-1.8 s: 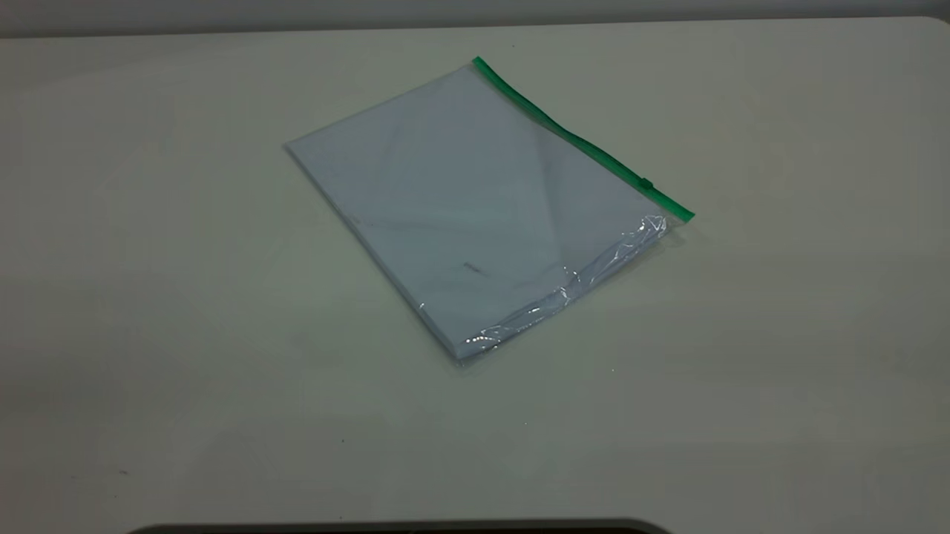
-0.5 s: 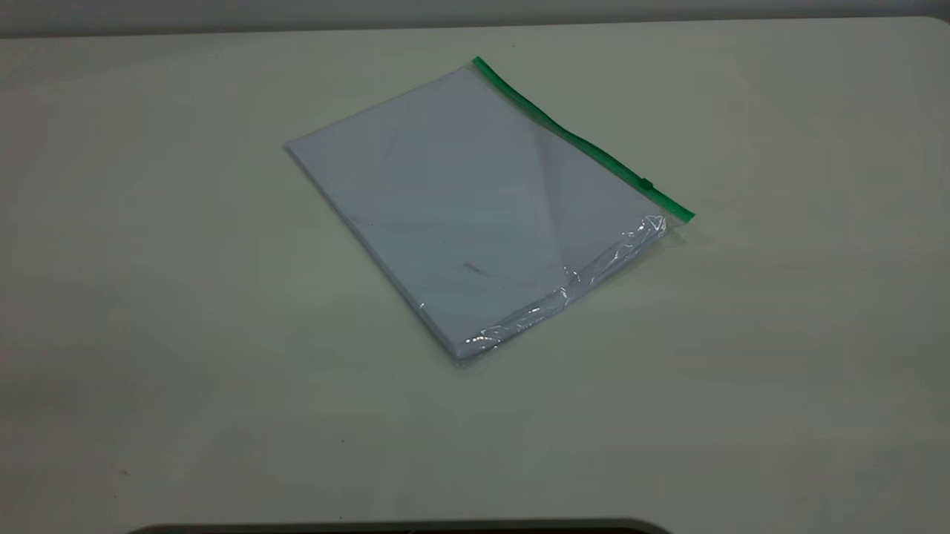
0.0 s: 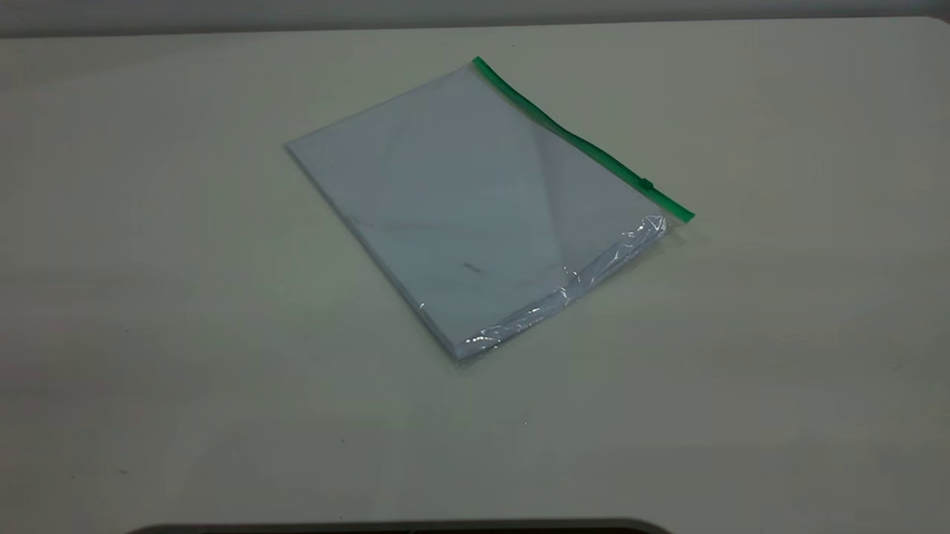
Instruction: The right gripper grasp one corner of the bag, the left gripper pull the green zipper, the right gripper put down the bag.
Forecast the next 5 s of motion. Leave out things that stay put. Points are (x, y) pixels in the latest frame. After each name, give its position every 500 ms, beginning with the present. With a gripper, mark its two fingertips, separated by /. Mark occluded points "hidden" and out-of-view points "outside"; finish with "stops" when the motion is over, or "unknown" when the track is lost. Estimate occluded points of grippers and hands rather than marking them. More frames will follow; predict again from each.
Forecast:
clear plastic bag with green zipper: (479, 202) (479, 202) (479, 202) (479, 202) (479, 202) (479, 202) (479, 202) (479, 202) (479, 201) (465, 209) (436, 231)
robot's left gripper: outside outside outside outside outside (252, 3)/(294, 7) (253, 1)/(294, 5) outside/(294, 3) outside/(294, 3) outside/(294, 3) outside/(289, 11)
robot's right gripper: outside outside outside (852, 136)/(915, 148) (701, 181)/(741, 198) (657, 205)/(692, 222) (655, 223)/(690, 240) (659, 229)/(695, 246) (605, 224)/(633, 242) (600, 204)/(602, 205) (629, 204)/(630, 205)

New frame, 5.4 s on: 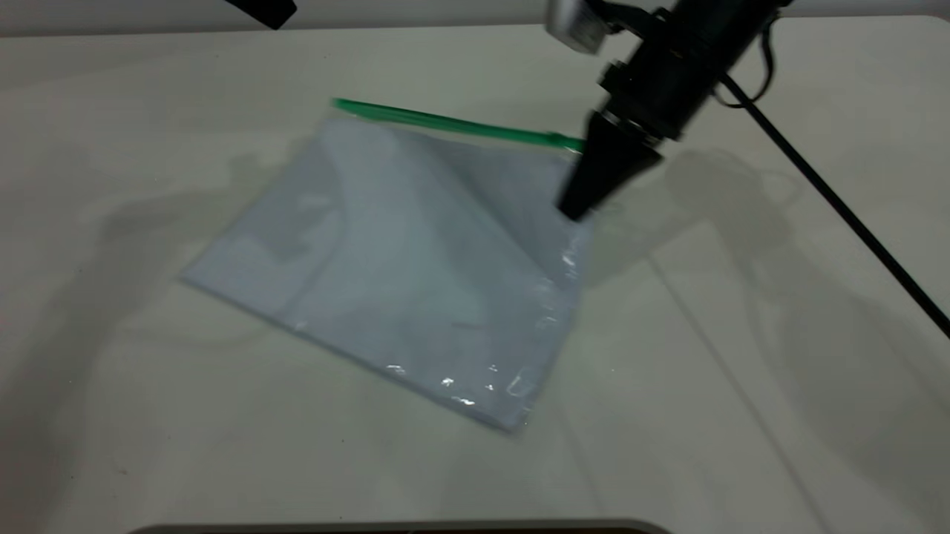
clear plastic bag with green zipper: (413, 249) (390, 220) (368, 203) (347, 198) (338, 191) (341, 194) (340, 192) (365, 183) (369, 182) (371, 182) (375, 188)
robot's left gripper: outside/(285, 15) outside/(315, 27) outside/(380, 27) (389, 23)/(395, 54) (424, 24)/(427, 62) (433, 46)/(435, 75) (440, 55)/(440, 62) (440, 50)/(441, 54) (432, 52)/(433, 56) (371, 50)/(371, 53) (295, 78)/(295, 80)
robot's right gripper: (575, 211)/(576, 211) (500, 123)/(502, 124) (500, 123)/(501, 123) (466, 120)/(467, 120) (453, 110)/(453, 109) (454, 112)/(455, 112) (455, 111)/(456, 110) (481, 93)/(482, 93) (512, 78)/(513, 78) (514, 68)/(515, 68) (515, 68)/(516, 68)

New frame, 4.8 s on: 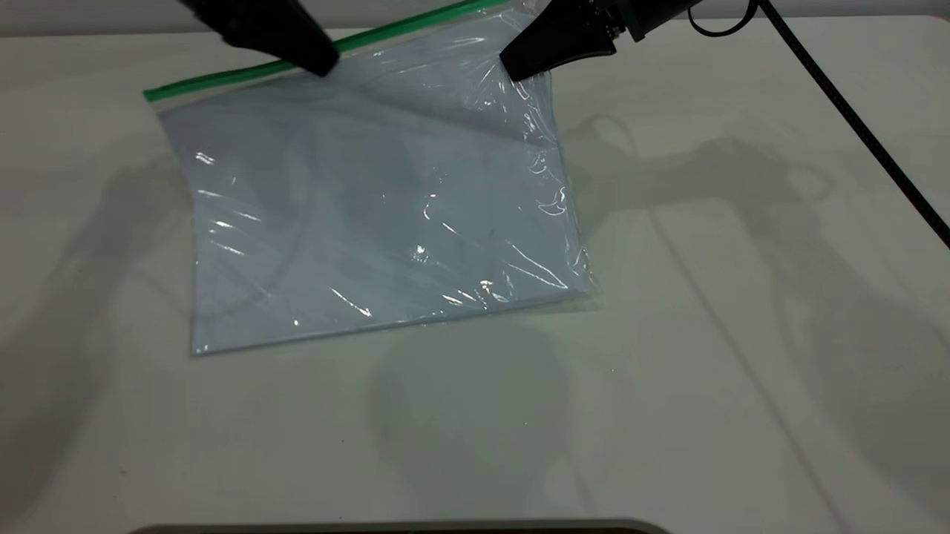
clear plastic bag with green zipper: (373, 182) (379, 197) (385, 208) (388, 212) (391, 215) (402, 236) (407, 271) stops
robot's left gripper: (321, 64)/(322, 66) (265, 109)/(265, 112) (202, 154)/(202, 156) (175, 167)/(174, 170) (161, 173)/(160, 176) (156, 167)/(154, 178) (171, 108)/(189, 125) outside outside outside outside
robot's right gripper: (514, 67)/(515, 67) (518, 74)/(519, 74) (522, 77)/(522, 77) (525, 77)/(526, 77) (525, 77)/(526, 77) (529, 70)/(540, 73) (550, 74)/(575, 80) outside outside outside outside

